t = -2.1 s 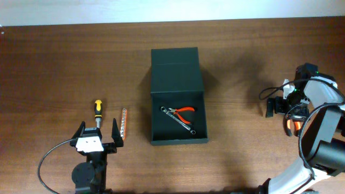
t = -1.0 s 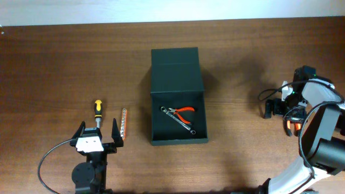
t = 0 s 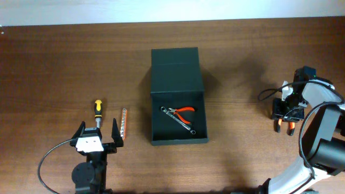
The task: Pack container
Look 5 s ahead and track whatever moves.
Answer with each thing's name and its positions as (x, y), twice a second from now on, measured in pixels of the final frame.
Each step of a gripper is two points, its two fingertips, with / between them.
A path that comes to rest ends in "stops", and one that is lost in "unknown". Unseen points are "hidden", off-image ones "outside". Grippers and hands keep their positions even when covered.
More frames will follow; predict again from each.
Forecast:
orange and black needle-nose pliers: (286, 117) (285, 115) (285, 115) (285, 113) (283, 115) (271, 86) (217, 84) (192, 90) (177, 96) (182, 108) (179, 111)
robot's right gripper: (273, 118)/(282, 120) (273, 116)/(282, 118) (275, 115)/(280, 117) (276, 116)/(278, 116) (276, 118)/(276, 119) (265, 90)/(266, 90) (211, 87)/(212, 87) (176, 101)/(176, 101) (178, 101)/(178, 101) (184, 115)/(184, 115) (178, 118)/(179, 117)

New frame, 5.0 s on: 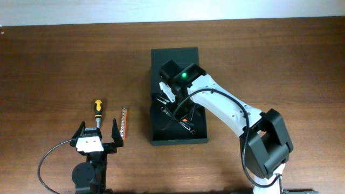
orange and black needle-nose pliers: (179, 111) (178, 119) (178, 119) (177, 121) stops
robot's left gripper: (83, 123)/(113, 119) (83, 123)/(113, 119) (83, 123)/(113, 119) (83, 123)/(113, 119) (83, 123)/(113, 119) (83, 123)/(113, 119) (83, 123)/(113, 119) (83, 123)/(113, 119) (83, 123)/(113, 119) (97, 119)/(126, 121) (90, 116)/(123, 120)
robot's right gripper: (178, 118)/(179, 117) (179, 126)/(180, 125) (179, 125)/(179, 125) (177, 126)/(179, 124) (174, 129)/(184, 122) (170, 106)/(192, 91) (230, 65)/(261, 60) (297, 75)/(337, 83) (282, 92)/(312, 101) (280, 94)/(310, 102) (280, 94)/(310, 102)

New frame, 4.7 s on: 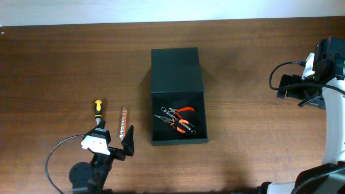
robot's left gripper: (103, 121)/(131, 125) (81, 101)/(117, 107) (83, 105)/(113, 107) (97, 104)/(123, 101) (99, 106)/(126, 105) (103, 111)/(128, 110) (111, 109)/(135, 107) (112, 126)/(136, 124) (107, 121)/(131, 119) (107, 123)/(131, 121) (108, 125)/(132, 122)

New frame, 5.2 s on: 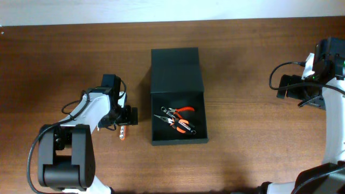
orange socket rail: (123, 124) (123, 124) (123, 124) (123, 124) (123, 124) (123, 124) (123, 124) (124, 124) (123, 114) (142, 96) (160, 95)
robot's left gripper: (108, 124)/(132, 121) (109, 123)/(132, 121) (112, 123)/(135, 122) (111, 123)/(135, 122) (110, 124)/(134, 122) (110, 124)/(133, 123) (116, 124)/(127, 123) (119, 124)/(124, 124) (120, 121)/(123, 121) (134, 84)/(138, 84) (172, 94)/(176, 96)

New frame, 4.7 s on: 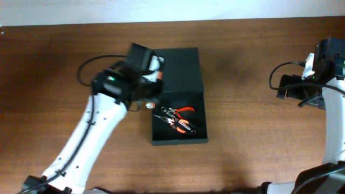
orange socket rail: (155, 89) (163, 100) (170, 110) (177, 120) (177, 121) (176, 123) stops
robot's left gripper: (156, 88)/(159, 89) (175, 97)/(178, 99) (177, 110)/(180, 111) (176, 117)/(178, 119) (174, 118)/(179, 122) (173, 99)/(189, 109) (141, 69)/(168, 78) (99, 76)/(129, 75) (91, 90)/(121, 86) (79, 110)/(108, 101) (76, 109)/(103, 100)

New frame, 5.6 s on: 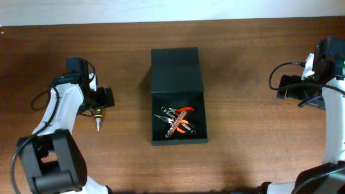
yellow and black screwdriver: (98, 114) (98, 114) (98, 114) (98, 114) (98, 114) (98, 114) (98, 114) (98, 115) (101, 102) (118, 72) (168, 85)
robot's left gripper: (83, 109)/(108, 103) (87, 113)/(110, 106) (86, 109)/(110, 103) (81, 111)/(105, 105) (83, 114)/(107, 108) (85, 113)/(105, 108) (89, 111)/(101, 108) (91, 109)/(98, 107) (89, 96)/(97, 94) (125, 57)/(133, 59) (175, 79)/(181, 84)

